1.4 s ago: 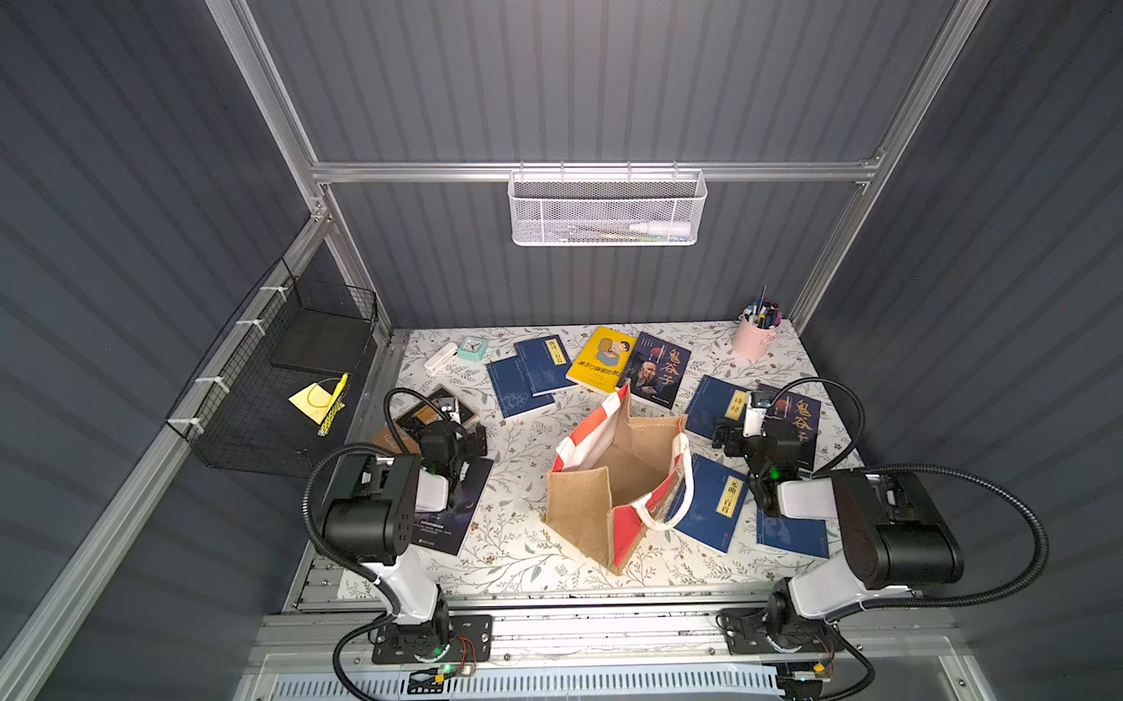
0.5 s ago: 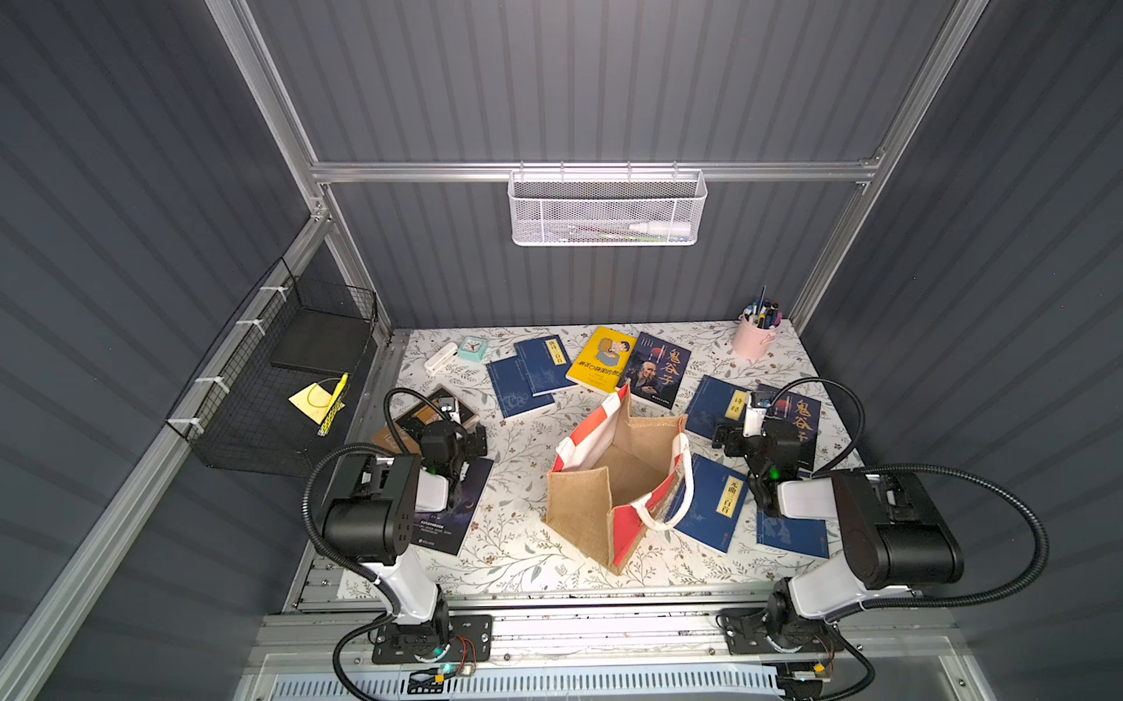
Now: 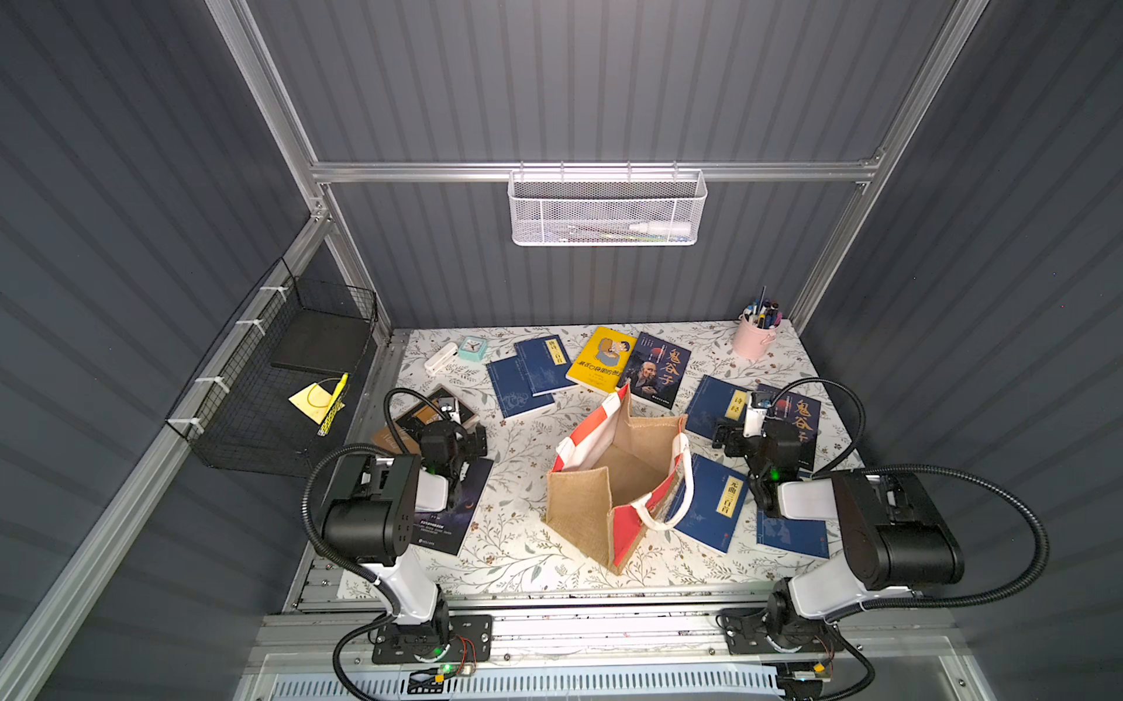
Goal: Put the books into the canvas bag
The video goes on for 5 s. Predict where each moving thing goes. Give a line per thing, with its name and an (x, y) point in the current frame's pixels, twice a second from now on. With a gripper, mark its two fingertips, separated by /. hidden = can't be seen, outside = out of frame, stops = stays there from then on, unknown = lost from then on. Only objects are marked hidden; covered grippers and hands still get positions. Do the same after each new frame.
red and tan canvas bag: (616, 482) (614, 484) (611, 485) (609, 487) (592, 454) (586, 442) (581, 431) (583, 426) (582, 426) (581, 426) (591, 427)
dark wolf-cover book: (444, 501) (444, 501) (444, 501) (444, 501) (444, 501) (444, 501) (444, 501) (444, 501) (444, 501) (444, 501) (470, 495)
robot's left gripper: (437, 429)/(477, 427) (442, 378)/(483, 376) (529, 365)/(563, 374) (569, 400)/(597, 419) (562, 383)/(562, 383) (537, 373)/(559, 368) (447, 375)/(490, 366) (435, 447)/(478, 438) (408, 470)/(450, 453) (413, 490)/(451, 469) (440, 493)/(473, 470)
robot's right gripper: (717, 418)/(757, 418) (747, 379)/(791, 390) (663, 423)/(701, 423) (672, 430)/(713, 437) (650, 435)/(689, 442) (625, 437)/(665, 433) (533, 494)/(571, 468) (475, 536)/(504, 516) (468, 524)/(499, 513) (471, 513)/(503, 506) (484, 500)/(512, 495)

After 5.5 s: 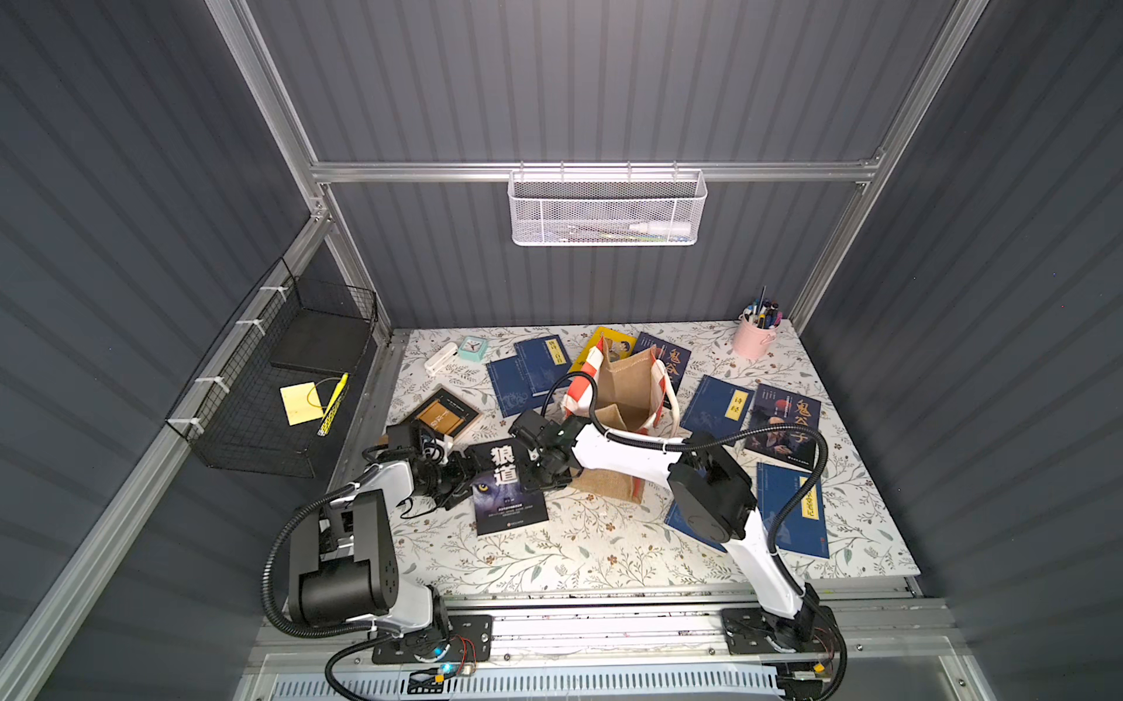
dark wolf-cover book: (505, 485) (508, 476) (488, 429) (489, 368) (554, 338) (589, 324) (592, 324) (597, 332) (607, 351) (655, 363) (661, 359)
robot's left gripper: (477, 490)/(497, 468) (494, 475)/(498, 468) (473, 432)/(477, 430) (464, 365)/(467, 364) (537, 331)/(539, 332) (559, 321)/(560, 322) (562, 319)/(563, 320) (566, 329)/(566, 330) (569, 342)/(572, 344) (551, 347)/(571, 347) (582, 379)/(591, 379)
robot's right gripper: (522, 491)/(540, 488) (523, 492)/(542, 489) (514, 465)/(532, 460) (545, 393)/(570, 380) (596, 364)/(615, 360) (617, 355)/(621, 351) (617, 353)/(623, 352) (615, 366)/(614, 365) (625, 379)/(626, 379) (667, 390)/(671, 391) (674, 383)/(679, 384)

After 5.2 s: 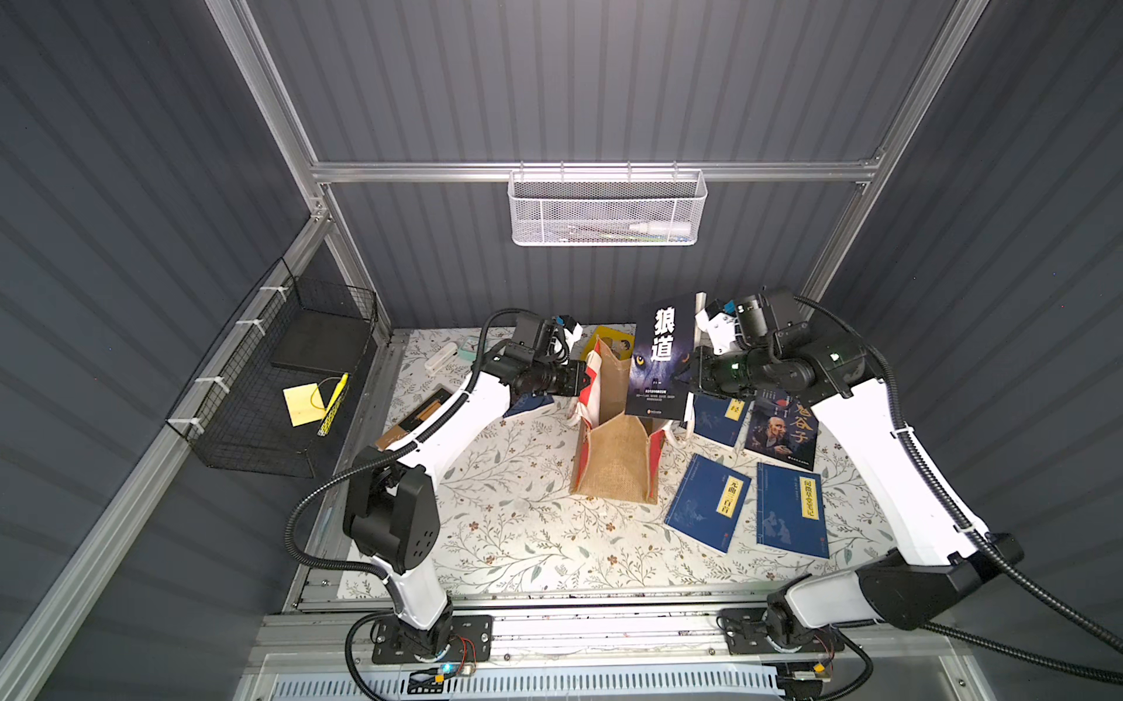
dark wolf-cover book: (663, 358) (644, 379) (642, 361) (617, 383) (628, 413) (618, 428) (618, 443) (616, 445) (613, 443) (616, 446) (627, 450)
robot's left gripper: (588, 380)/(589, 381) (576, 399)/(577, 399) (573, 400)/(573, 400) (573, 400)/(573, 400) (570, 402)/(570, 402) (579, 401)/(579, 401) (580, 407)/(580, 407) (576, 408)/(577, 408) stops
robot's right gripper: (672, 379)/(677, 380) (651, 400)/(656, 401) (657, 376)/(662, 376) (625, 401)/(630, 400) (642, 435)/(647, 433) (626, 438)/(631, 436) (612, 460)/(617, 460) (608, 466)/(613, 466) (610, 452)/(635, 451) (618, 432)/(627, 431) (631, 461)/(639, 460)

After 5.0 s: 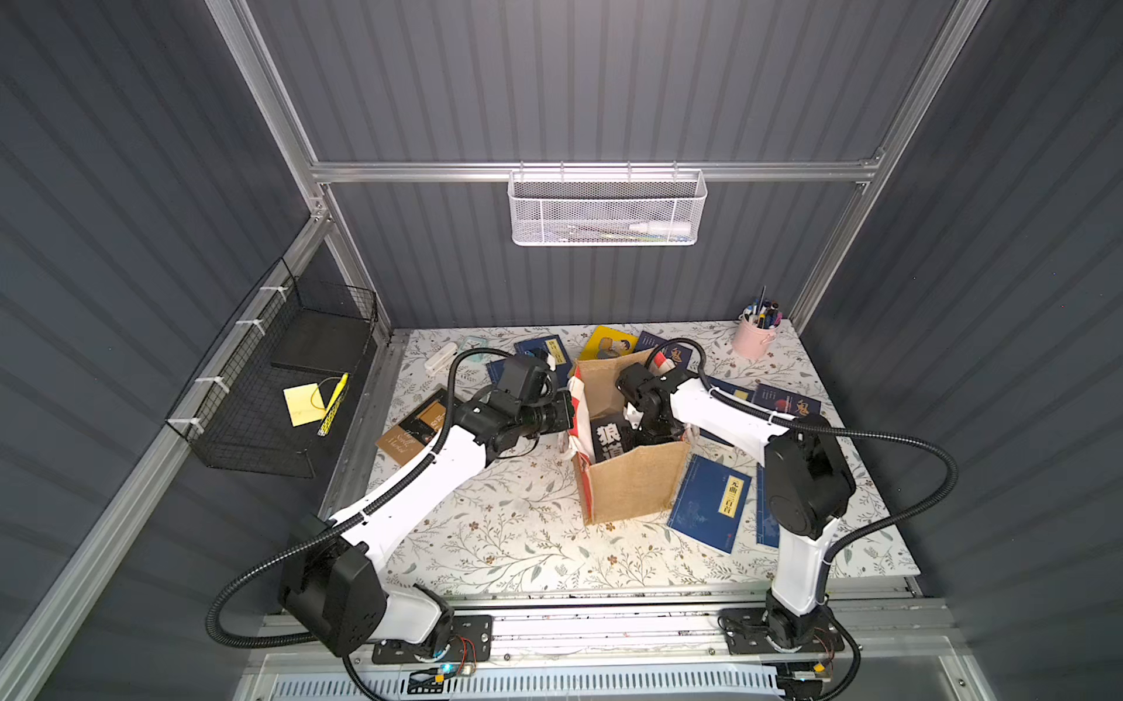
orange and black book: (430, 429) (430, 429) (430, 429) (430, 429) (430, 429) (430, 430) (432, 436) (445, 466) (473, 501) (493, 502) (523, 487)
robot's left gripper: (570, 409)/(570, 409) (546, 373)/(574, 372) (459, 348)/(504, 346) (431, 387)/(469, 382) (414, 402)/(451, 397) (419, 404)/(454, 397) (419, 403)/(454, 397) (431, 435)/(462, 425) (465, 467)/(494, 454) (470, 473)/(496, 456) (474, 474)/(499, 454)
robot's right gripper: (632, 464)/(639, 463) (630, 410)/(639, 409) (552, 415)/(572, 409) (494, 439)/(515, 432) (481, 456)/(502, 450) (491, 462)/(513, 458) (501, 475)/(524, 470) (498, 478)/(522, 475) (508, 490)/(532, 487) (506, 460)/(529, 459) (537, 461)/(559, 459)

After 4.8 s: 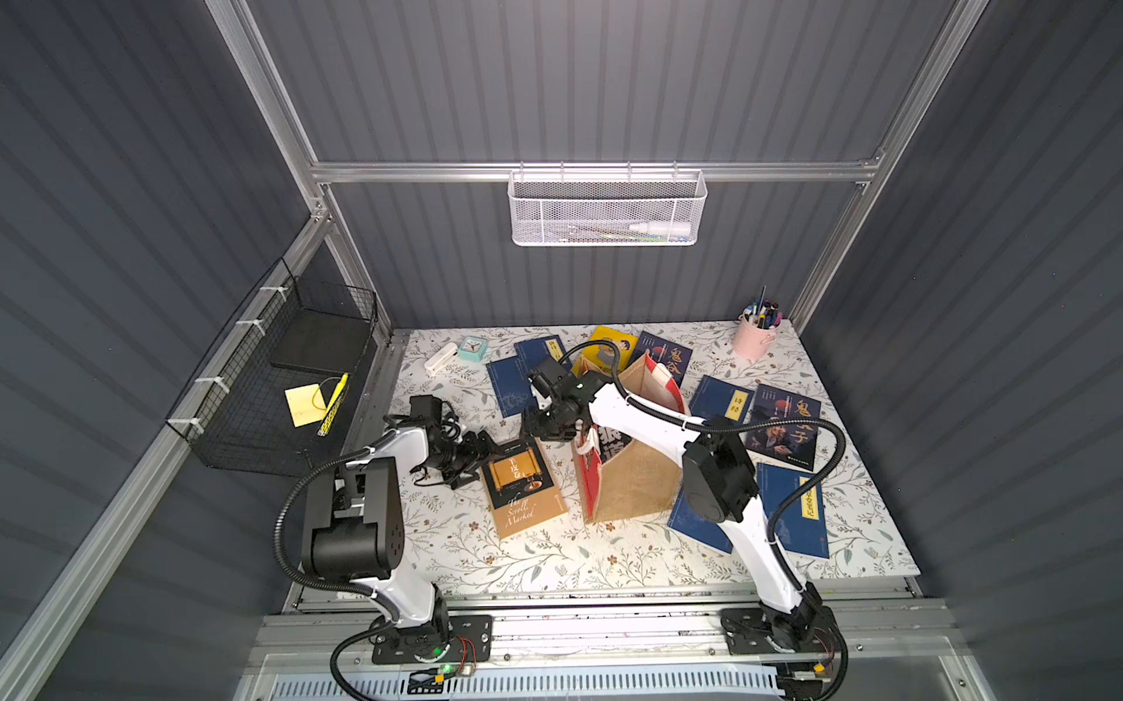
orange and black book: (523, 487) (523, 487) (521, 485) (525, 478) (521, 471) (509, 431) (495, 351) (498, 320) (527, 294) (558, 300) (565, 301)
robot's left gripper: (479, 475)/(503, 455) (473, 483)/(498, 463) (485, 509)/(506, 485) (496, 502)/(507, 483) (507, 484)/(514, 471) (506, 460)/(509, 457) (482, 366)/(487, 365) (485, 342)/(489, 341) (512, 314)/(514, 315) (545, 326)/(545, 326) (548, 323)/(548, 323)
robot's right gripper: (521, 439)/(544, 438) (542, 477)/(558, 474) (545, 483)/(558, 481) (553, 477)/(556, 477) (547, 477)/(550, 477) (548, 478)/(556, 477) (553, 390)/(571, 387) (553, 393)/(574, 391) (590, 357)/(606, 357) (581, 337)/(592, 342) (589, 333)/(599, 340)

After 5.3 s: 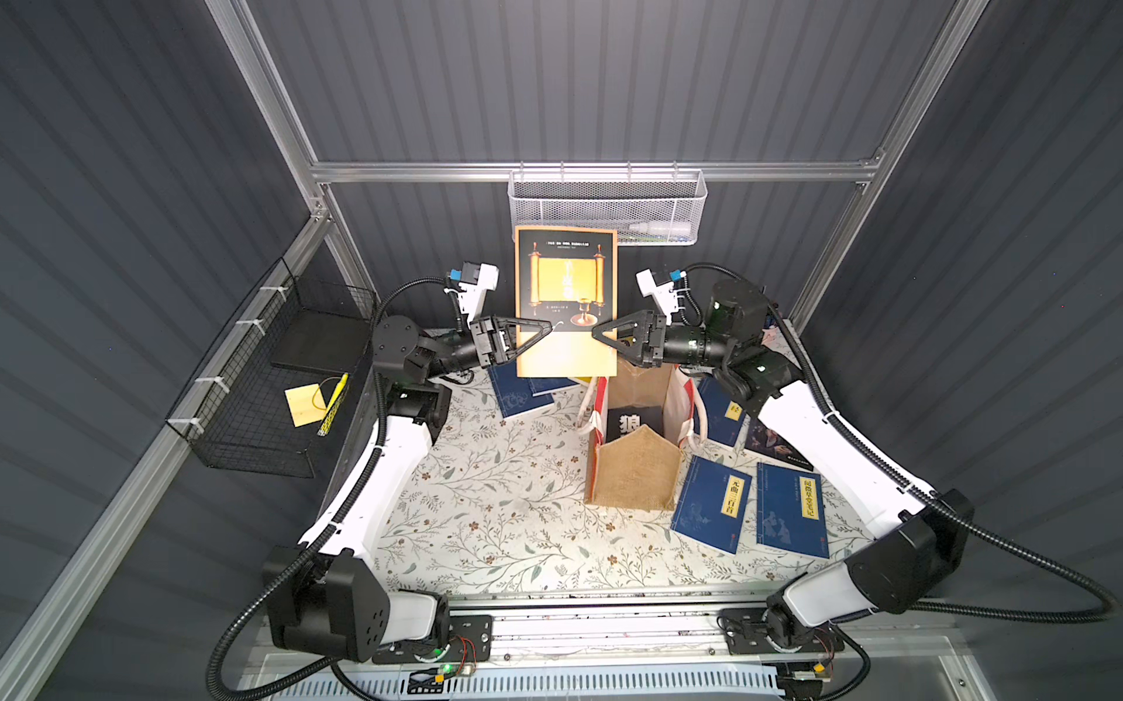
red and tan canvas bag: (637, 440) (637, 440) (637, 440) (636, 439) (633, 438) (632, 440) (627, 442) (616, 447) (603, 451) (587, 451) (584, 452)
orange and black book: (567, 301) (574, 319) (632, 334) (677, 355) (678, 368) (657, 371) (628, 397) (608, 423) (583, 436) (564, 441) (560, 443)
robot's left gripper: (551, 325)/(551, 325) (556, 339)/(556, 339) (574, 357)/(580, 356) (578, 369)/(595, 365) (606, 398)/(609, 398) (596, 398)/(596, 398) (586, 399)/(587, 399) (573, 408)/(573, 408) (558, 414)/(559, 414) (539, 414)/(539, 414) (524, 416)/(524, 416)
robot's right gripper: (593, 334)/(599, 342) (600, 338)/(601, 343) (625, 356)/(627, 358) (706, 372)/(710, 374) (685, 387)/(690, 388) (682, 369)/(687, 370) (643, 403)/(648, 403) (613, 432)/(618, 432) (574, 447)/(579, 447) (576, 449)/(589, 447) (575, 434)/(596, 427)

